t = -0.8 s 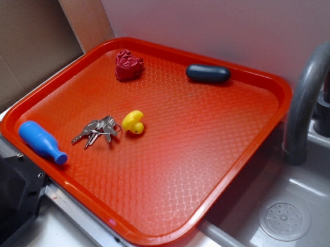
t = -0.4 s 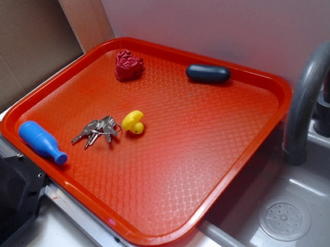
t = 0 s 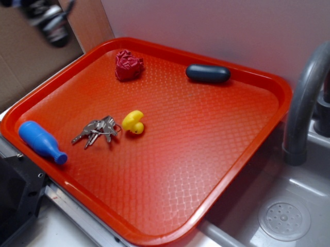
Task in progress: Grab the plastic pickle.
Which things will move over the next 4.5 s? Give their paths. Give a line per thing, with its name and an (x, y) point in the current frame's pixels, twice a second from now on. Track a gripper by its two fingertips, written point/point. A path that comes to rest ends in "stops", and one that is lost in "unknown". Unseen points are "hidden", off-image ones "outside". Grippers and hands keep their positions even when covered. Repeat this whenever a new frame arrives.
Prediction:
dark green plastic pickle: (208, 74) (208, 74) (208, 74) (208, 74) (208, 74) (208, 74) (216, 77) (220, 81) (198, 91) (152, 77)
robot's right gripper: (24, 18)/(43, 31) (113, 5)/(126, 20) (113, 3)/(128, 14) (143, 22)/(160, 39) (175, 51)/(189, 73) (195, 52)/(209, 74) (210, 70)/(222, 92) (209, 76)/(222, 95) (217, 79)/(228, 93) (169, 85)/(180, 95)

